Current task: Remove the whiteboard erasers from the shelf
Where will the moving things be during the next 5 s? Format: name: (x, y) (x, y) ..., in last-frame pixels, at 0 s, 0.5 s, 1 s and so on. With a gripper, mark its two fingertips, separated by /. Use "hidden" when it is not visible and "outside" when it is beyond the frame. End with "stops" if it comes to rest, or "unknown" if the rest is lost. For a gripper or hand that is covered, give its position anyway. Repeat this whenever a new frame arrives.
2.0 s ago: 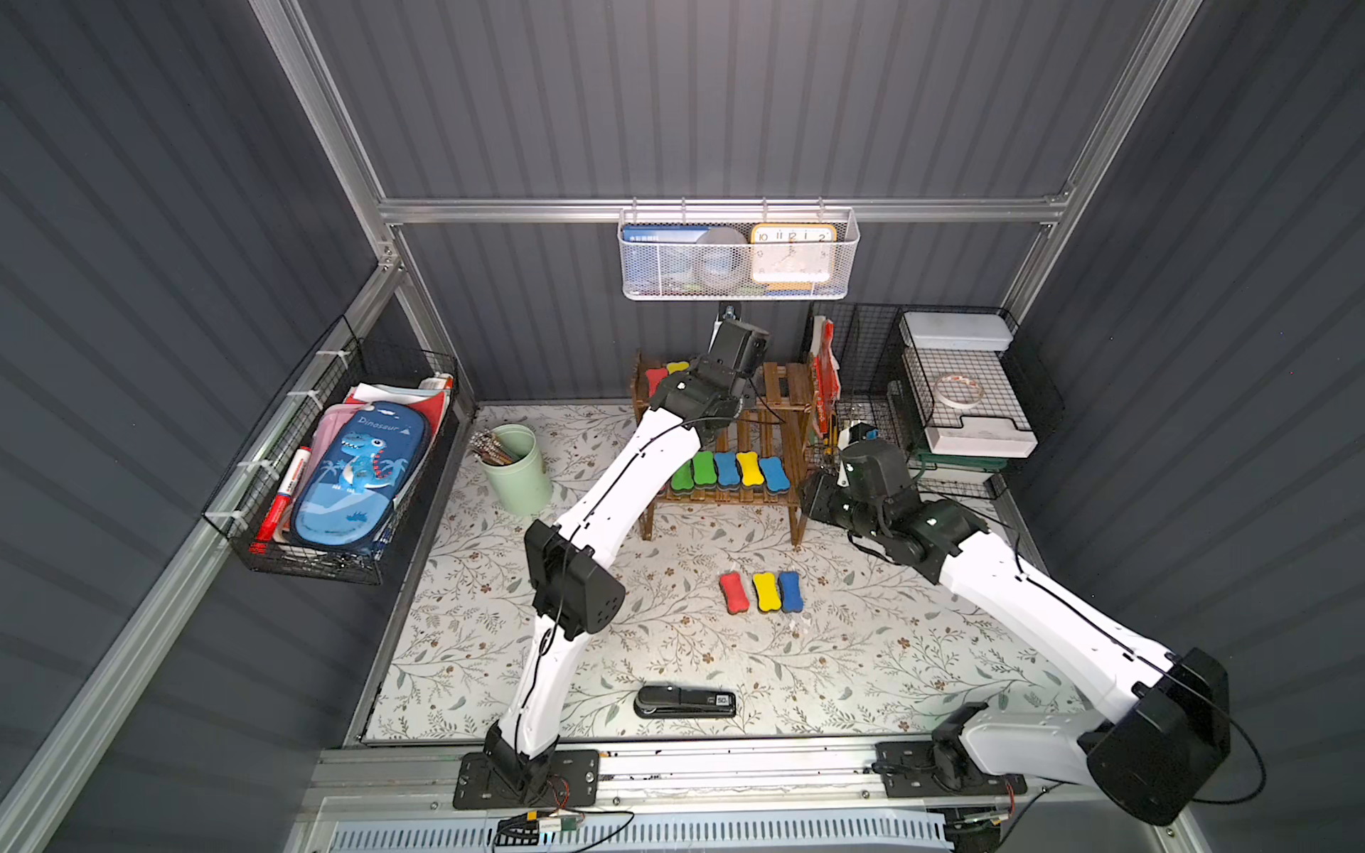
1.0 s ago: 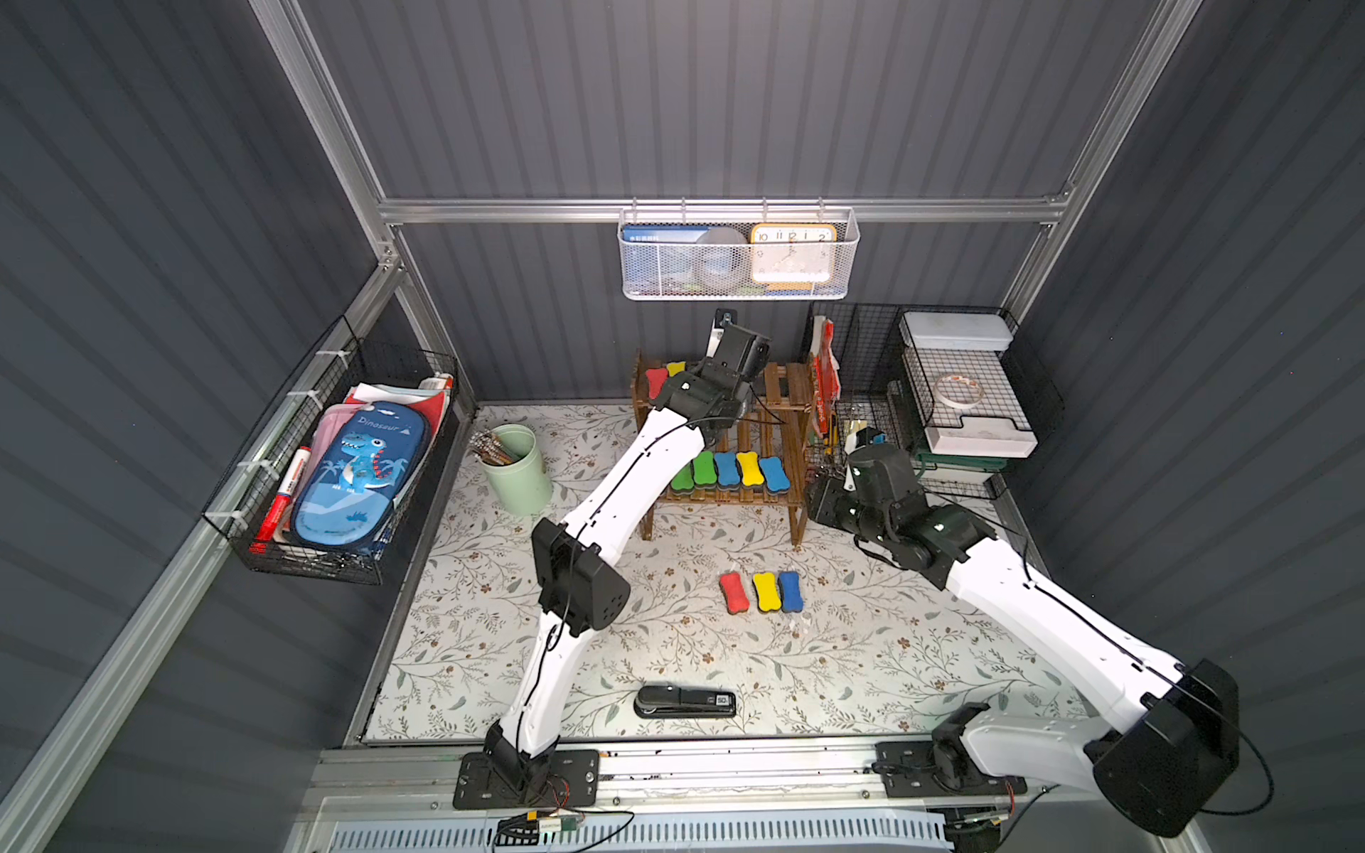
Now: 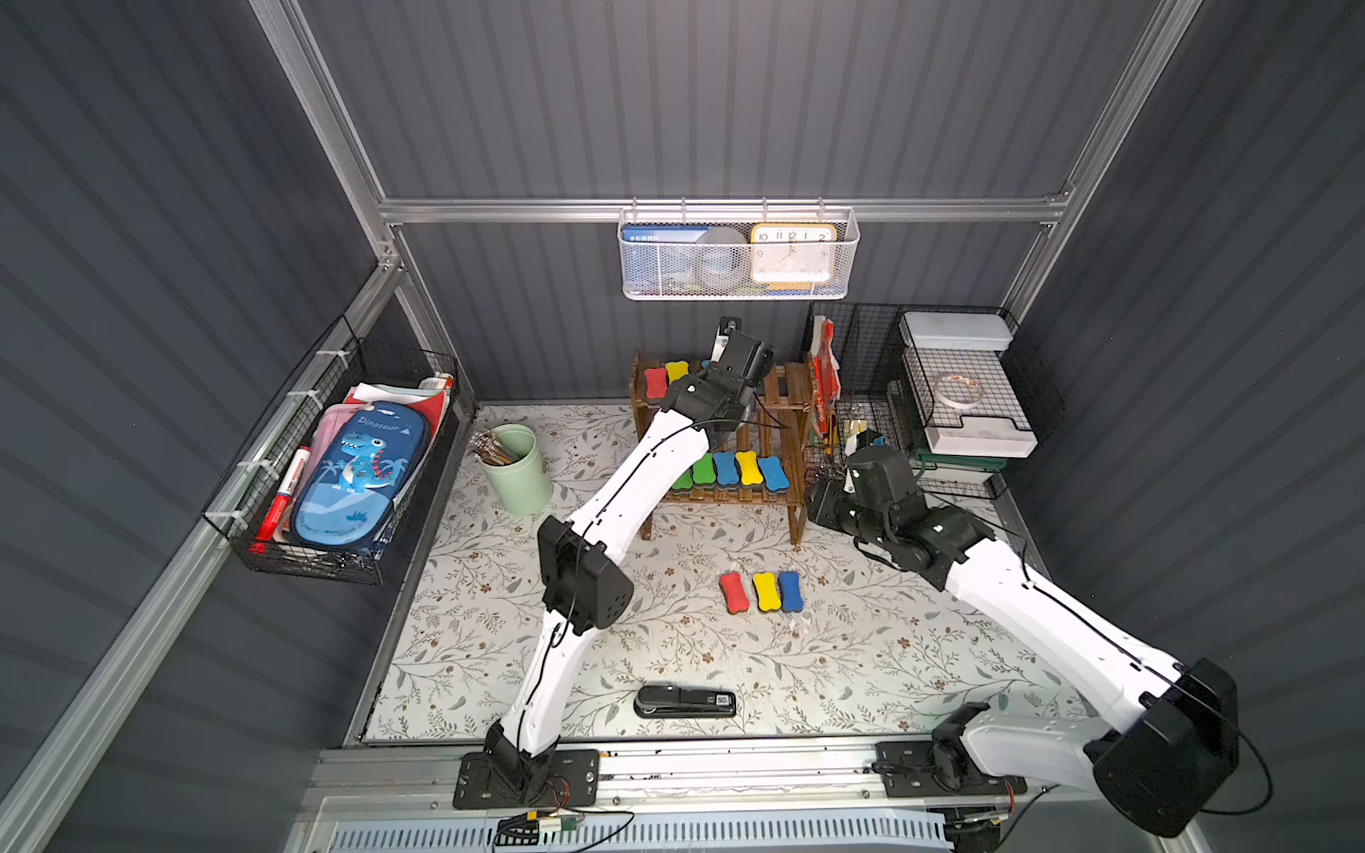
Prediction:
robot's left gripper: (711, 386)/(733, 388) (701, 378)/(723, 379) (659, 488)/(680, 489) (669, 590)/(688, 591) (692, 592)/(709, 593) (694, 594)/(719, 599) (696, 570)/(729, 576) (674, 411)/(710, 413) (668, 388)/(703, 394) (661, 380)/(696, 385) (668, 376)/(700, 380)

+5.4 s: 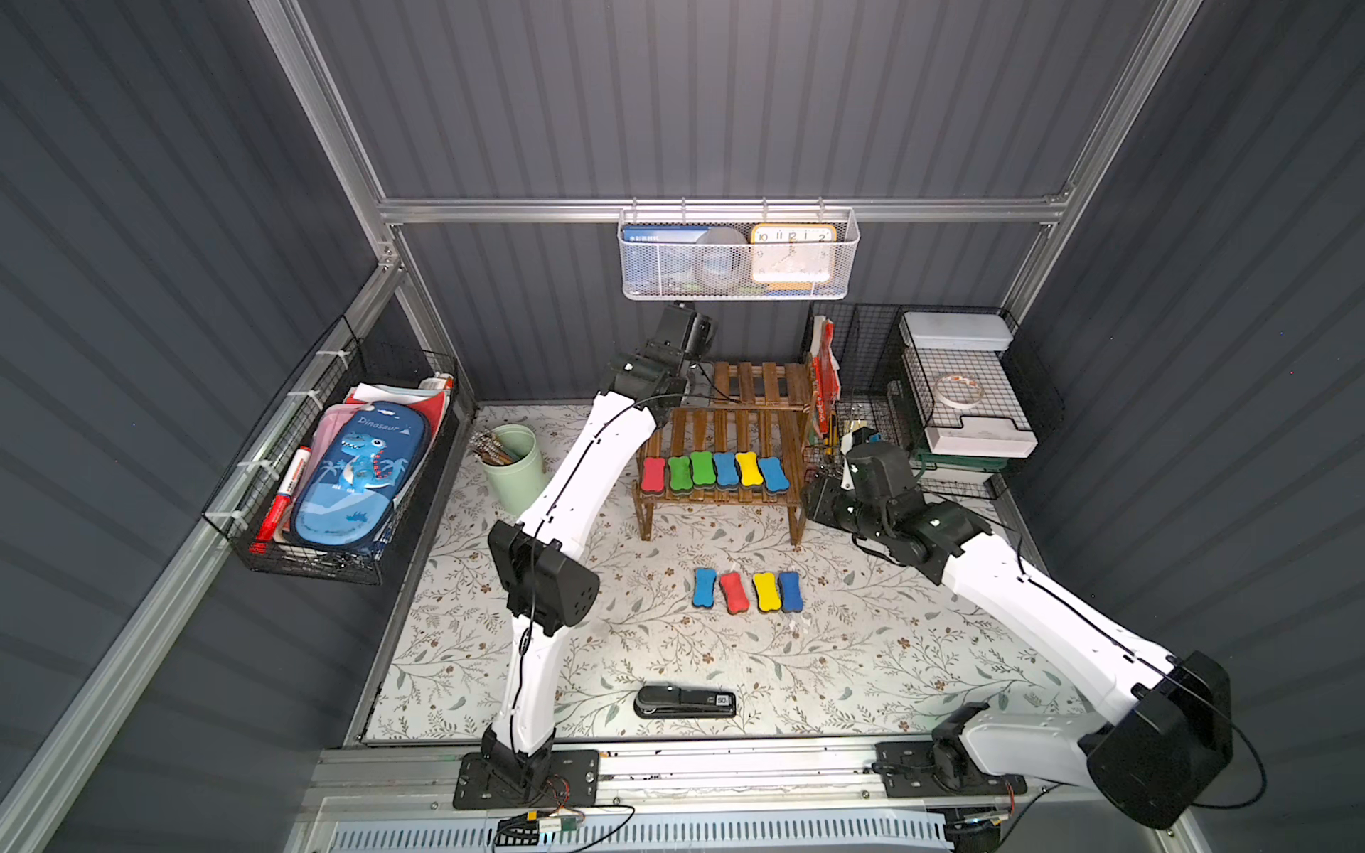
robot's left gripper: (671, 378)/(702, 382) (669, 374)/(700, 379) (677, 374)/(709, 380) (674, 374)/(706, 379) (676, 380)/(705, 385) (684, 379)/(704, 382) (675, 436)/(697, 440) (641, 580)/(659, 582) (660, 588)/(677, 589) (651, 591)/(687, 594) (639, 568)/(691, 568)

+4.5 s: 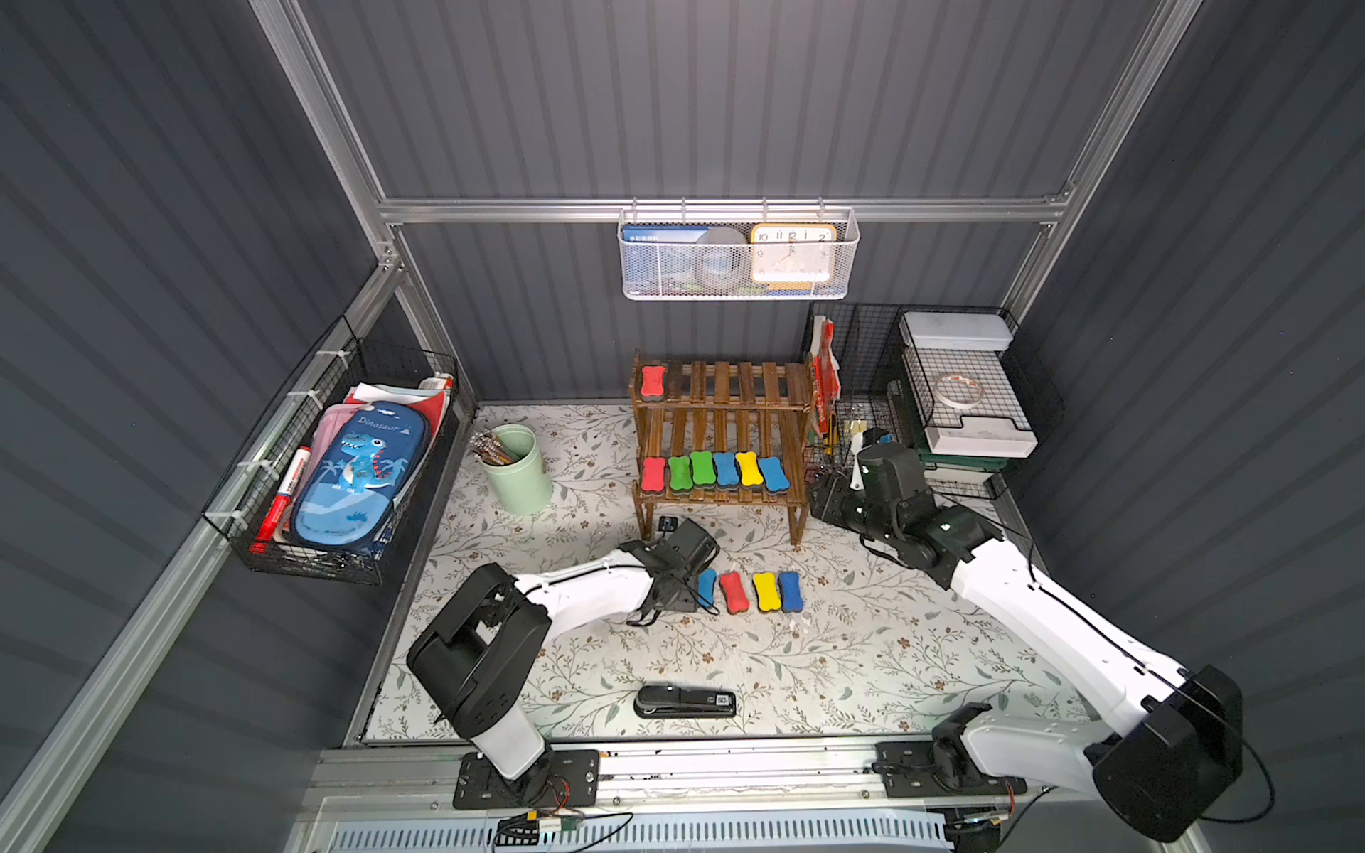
robot's left gripper: (651, 591)/(687, 594) (639, 568)/(691, 568) (600, 552)/(659, 550) (565, 552)/(628, 547) (558, 556)/(621, 550) stops
robot's right gripper: (808, 490)/(832, 496) (804, 482)/(828, 488) (721, 424)/(745, 425) (664, 382)/(689, 383) (654, 390)/(679, 388) (669, 386)/(693, 383) (659, 370)/(687, 368) (644, 368)/(672, 371) (641, 378)/(669, 381) (644, 385)/(660, 385) (647, 381)/(653, 382)

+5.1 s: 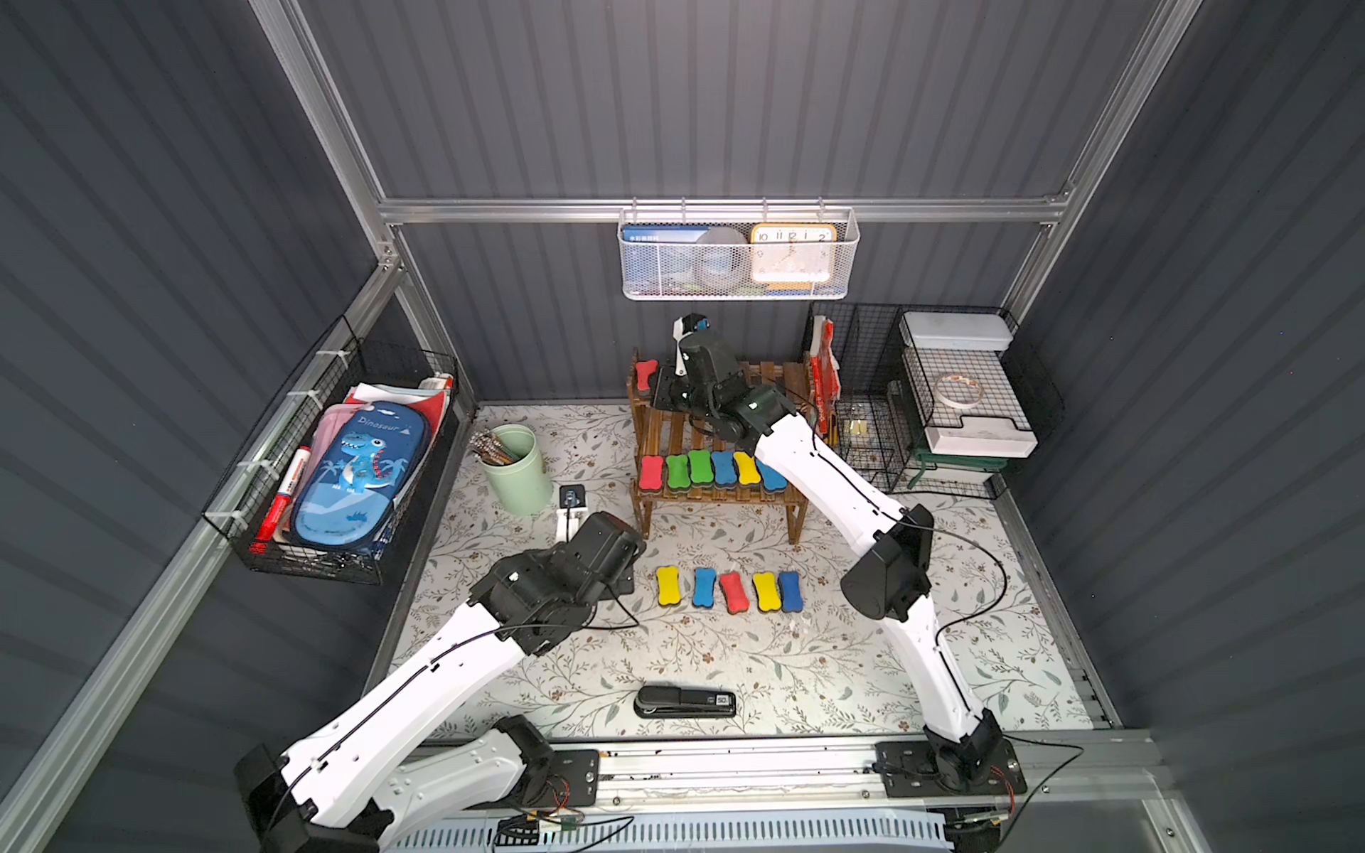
red eraser: (646, 375) (648, 371) (695, 382) (764, 529) (809, 623) (810, 609) (809, 579) (809, 584) (801, 584) (794, 584) (789, 584)
robot's left gripper: (553, 561)/(616, 555) (554, 562)/(616, 557) (558, 558)/(620, 553) (565, 555)/(627, 551) (568, 553)/(629, 549) (569, 554)/(629, 550) (577, 555)/(636, 552) stops
robot's right gripper: (647, 381)/(653, 381) (655, 373)/(659, 374) (705, 385)/(707, 386) (784, 523)/(786, 523) (820, 623)/(822, 624) (827, 605)/(828, 606) (817, 577)/(818, 577) (818, 584)/(819, 584) (803, 591)/(803, 591) (799, 584)/(816, 586) (788, 486)/(811, 488)

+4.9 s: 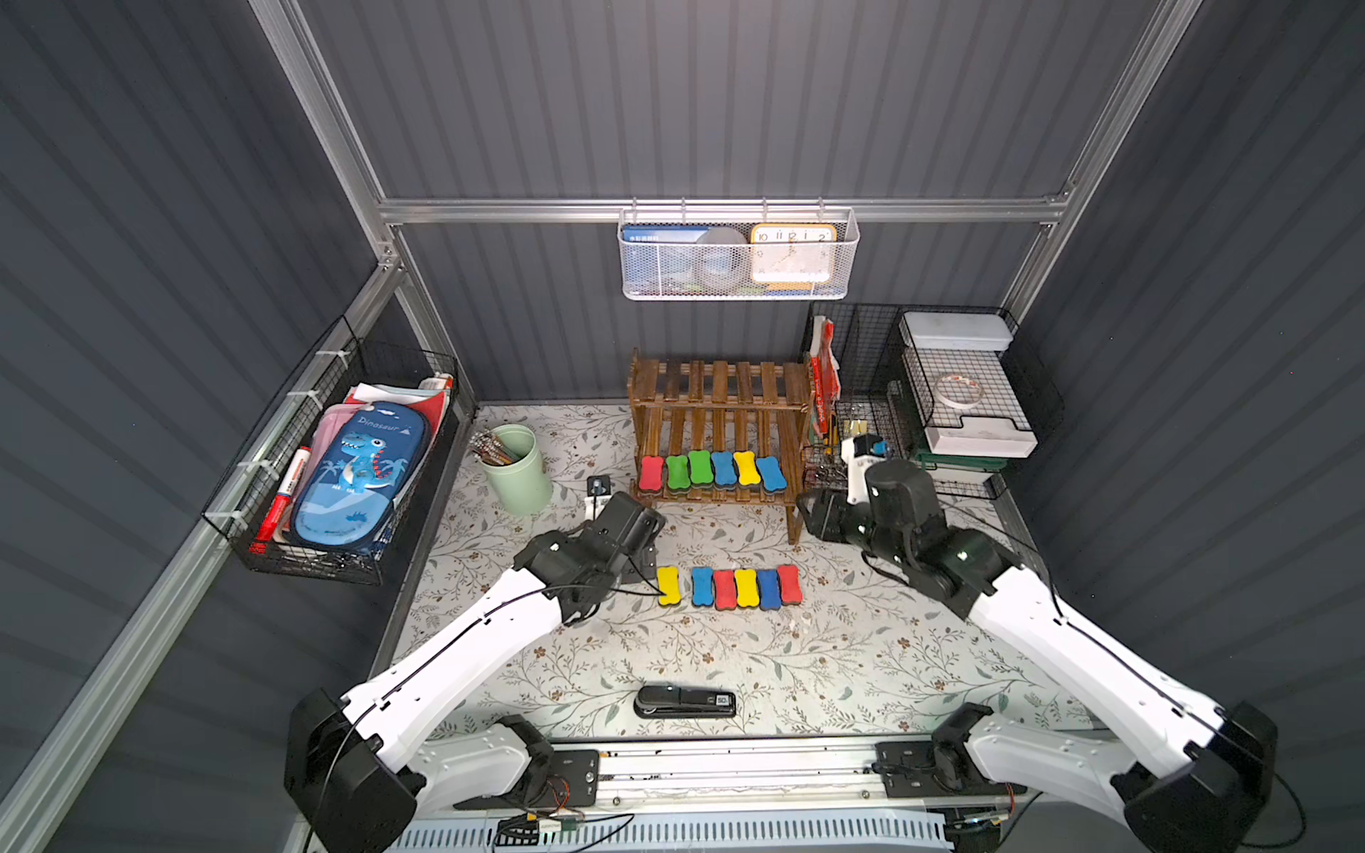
light blue eraser: (770, 473) (770, 473) (770, 473) (770, 473) (775, 477) (797, 494) hidden hidden hidden hidden hidden
robot's right gripper: (797, 501)/(820, 502) (764, 481)/(793, 476) (760, 484)/(788, 478) (762, 486)/(788, 479) (765, 487)/(782, 482) (788, 496)/(805, 494) (807, 634)/(823, 633) (801, 649)/(817, 648) (792, 639)/(809, 637) (784, 634)/(810, 632) (757, 519)/(784, 515)

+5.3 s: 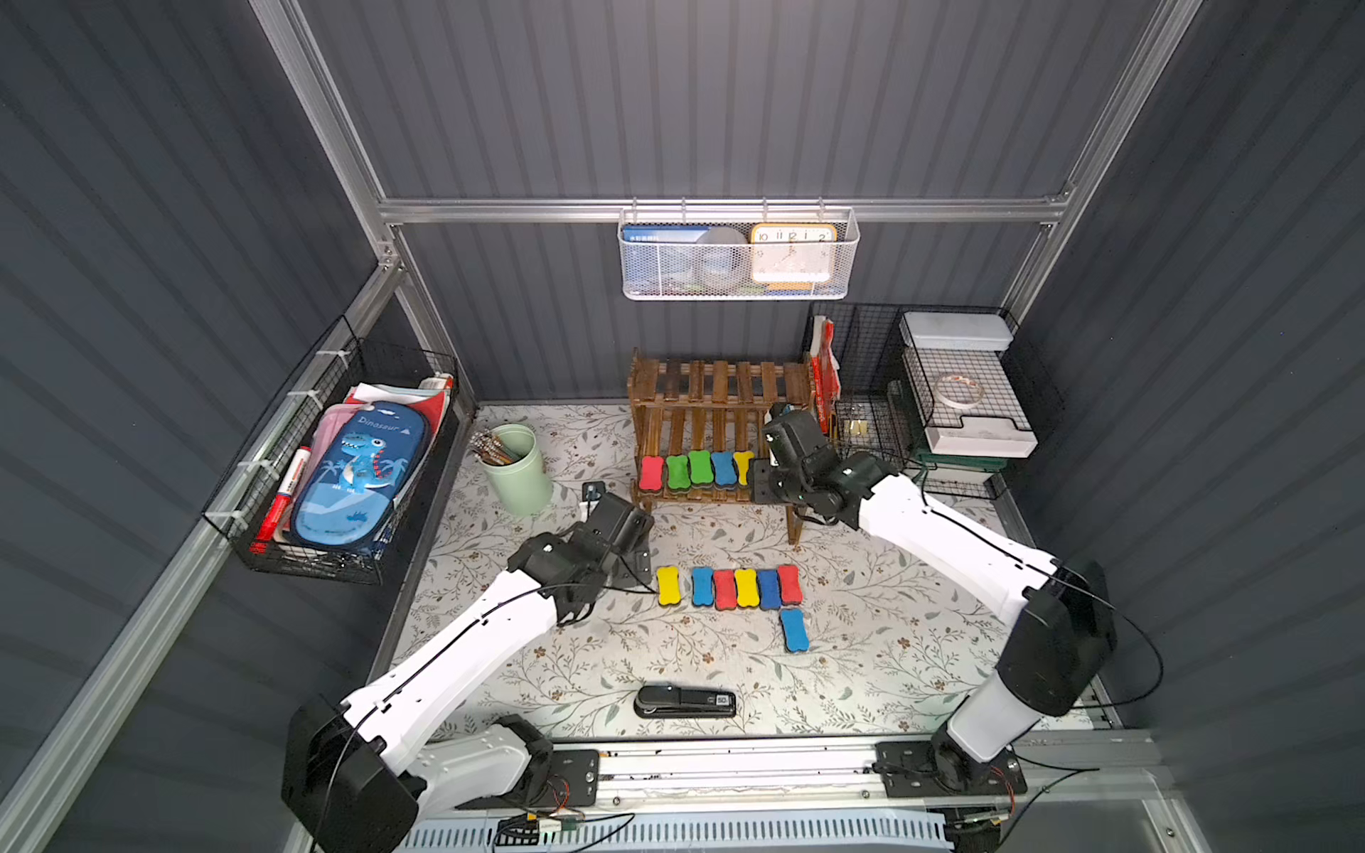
yellow eraser: (747, 467) hidden hidden hidden hidden hidden (785, 595) (778, 609) (772, 623) stops
robot's right gripper: (747, 478)/(775, 475) (738, 465)/(766, 464) (736, 469)/(762, 468) (740, 466)/(764, 466) (738, 468)/(752, 467) (766, 484)/(780, 484) (768, 615)/(782, 616) (766, 630)/(779, 630) (762, 624)/(775, 623) (757, 623)/(779, 621) (740, 535)/(764, 532)

